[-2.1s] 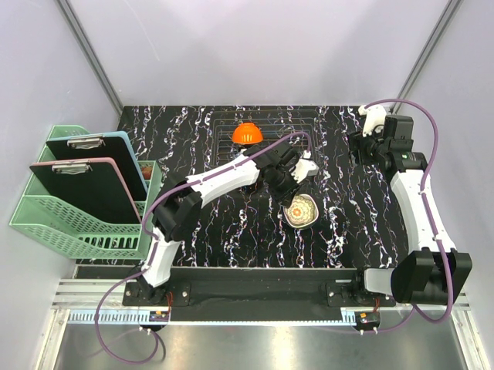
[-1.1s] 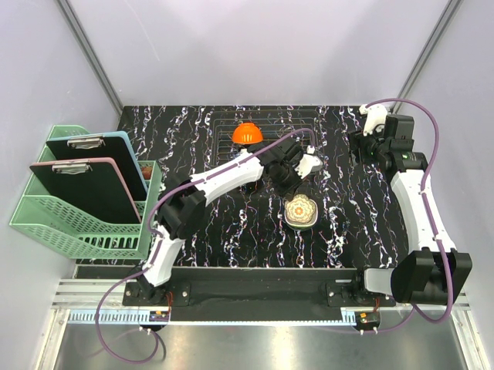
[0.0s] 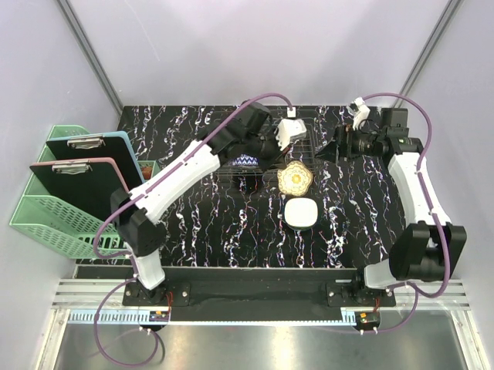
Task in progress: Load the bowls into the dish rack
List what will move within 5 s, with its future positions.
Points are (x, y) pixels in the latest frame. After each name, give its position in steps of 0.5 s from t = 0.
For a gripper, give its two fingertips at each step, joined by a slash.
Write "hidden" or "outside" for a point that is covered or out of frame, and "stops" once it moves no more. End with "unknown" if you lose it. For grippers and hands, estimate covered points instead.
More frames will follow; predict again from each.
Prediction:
cream flower-patterned bowl: (295, 178) (292, 177) (292, 175) (294, 172) (296, 173) (298, 174) (297, 174) (297, 174) (300, 162) (306, 122) (300, 125)
robot's left gripper: (286, 167)/(286, 167) (283, 171)/(283, 171) (284, 163)/(284, 163) (287, 159)/(287, 159) (289, 161)/(289, 161) (291, 161)/(291, 161) (291, 161)/(291, 161) (288, 154)/(293, 170) (244, 135)/(256, 149) (213, 149)/(227, 163) (191, 158)/(206, 171)
robot's right gripper: (316, 156)/(328, 153) (315, 155)/(317, 156) (314, 161)/(314, 164) (305, 168)/(305, 171) (304, 169)/(302, 172) (300, 171)/(299, 174) (300, 173)/(300, 175) (300, 173)/(300, 175) (301, 164)/(305, 166) (303, 120)/(314, 117) (293, 126)/(303, 119)

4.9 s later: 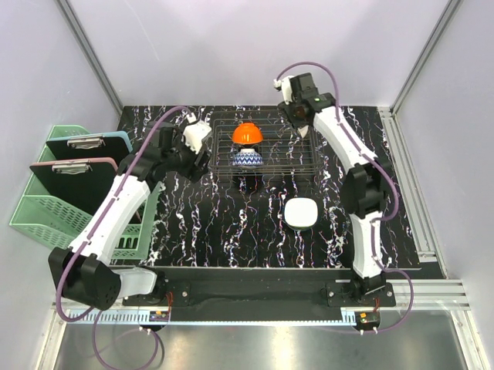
cream flower-patterned bowl: (302, 125) (291, 126) hidden hidden hidden (292, 147) (291, 146) (295, 144) (300, 141) stops
robot's left gripper: (192, 157)/(207, 170) (185, 163)/(200, 175) (183, 166)/(198, 178) (181, 168)/(196, 180) (180, 168)/(195, 180) (178, 167)/(193, 179) (177, 168)/(193, 180) (177, 168)/(193, 180) (179, 169)/(194, 181) (199, 177)/(213, 198) (262, 183)/(269, 205)
robot's right gripper: (294, 127)/(304, 120) (299, 134)/(308, 126) (299, 138)/(306, 129) (290, 145)/(301, 129) (286, 151)/(298, 134) (283, 158)/(295, 141) (285, 142)/(298, 125) (290, 142)/(303, 126) (297, 135)/(310, 119) (290, 137)/(309, 121) (331, 150)/(355, 138)

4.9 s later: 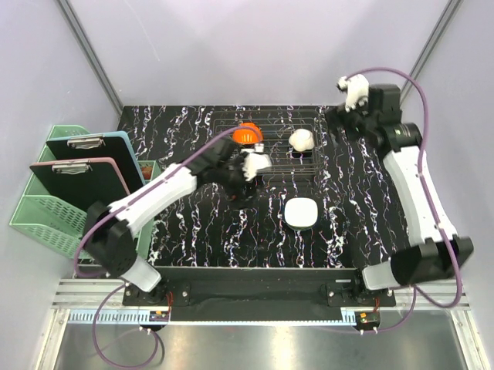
robot's left gripper: (246, 184)/(253, 206) (275, 189)/(284, 209) (273, 188)/(283, 208) (273, 188)/(284, 208) (273, 189)/(284, 208) (273, 189)/(284, 208) (277, 192)/(287, 211) (282, 193)/(291, 209) (288, 197)/(291, 202) (288, 196)/(293, 205) (290, 200)/(292, 203)
robot's right gripper: (328, 133)/(354, 121) (329, 186)/(342, 180) (314, 204)/(324, 198) (311, 212)/(319, 208) (314, 211)/(316, 210) (314, 209)/(314, 209) (314, 198)/(314, 198) stops

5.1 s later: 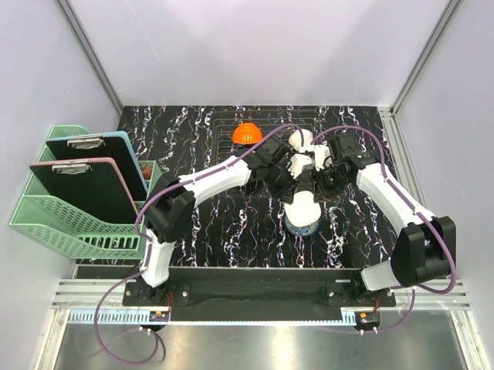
square green bowl with white interior: (303, 209) (302, 207) (301, 208) (301, 208) (298, 203) (298, 202) (294, 195) (281, 188) (277, 180) (277, 176) (279, 175)
robot's left gripper: (291, 200)/(292, 203) (294, 199)/(294, 199) (293, 200)/(293, 200) (293, 200)/(293, 200) (289, 195)/(289, 195) (290, 194)/(290, 194) (285, 184)/(285, 184) (272, 179)/(272, 179) (267, 169)/(267, 169) (269, 165)/(269, 165) (271, 165)/(271, 165)
robot's right gripper: (316, 200)/(316, 200) (314, 202)/(319, 199) (310, 205)/(327, 196) (314, 204)/(331, 194) (311, 197)/(330, 187) (310, 193)/(329, 183) (306, 185)/(326, 177) (298, 183)/(315, 178) (295, 175)/(303, 177) (294, 171)/(296, 176) (295, 168)/(294, 176)

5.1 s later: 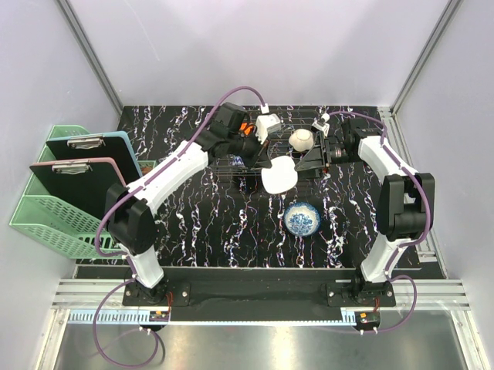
square green bowl with white interior: (279, 175) (283, 179) (283, 179) (284, 178) (283, 178) (286, 167) (297, 133) (301, 133) (294, 140) (288, 145) (289, 147)
robot's left gripper: (272, 165)/(272, 165) (275, 169)/(275, 169) (276, 169)/(276, 169) (277, 168)/(277, 168) (277, 168)/(277, 168) (260, 150)/(273, 165) (196, 148)/(214, 159) (176, 155)/(197, 166) (170, 159)/(191, 170) stops
robot's right gripper: (295, 168)/(294, 176) (295, 170)/(294, 177) (294, 172)/(293, 179) (291, 176)/(291, 181) (291, 176)/(291, 181) (290, 177)/(290, 182) (295, 134)/(304, 133) (294, 140)/(307, 136) (289, 141)/(300, 134) (282, 152)/(291, 141) (285, 153)/(293, 141)

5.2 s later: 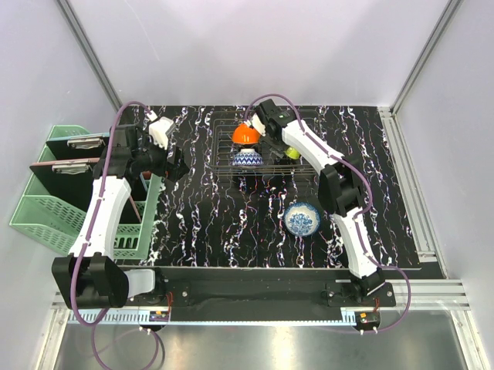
square green bowl with white interior: (289, 147) (287, 155) (286, 159) (286, 158) (286, 158) (279, 153) (273, 146) (273, 145) (274, 143) (274, 140) (274, 139)
robot's right gripper: (285, 153)/(293, 142) (279, 167)/(290, 149) (278, 162)/(289, 146) (300, 145)/(300, 145) (291, 159)/(291, 159) (288, 160)/(288, 160) (287, 148)/(287, 148) (283, 159)/(283, 159) (275, 152)/(275, 152) (278, 147)/(278, 147) (280, 158)/(282, 156)

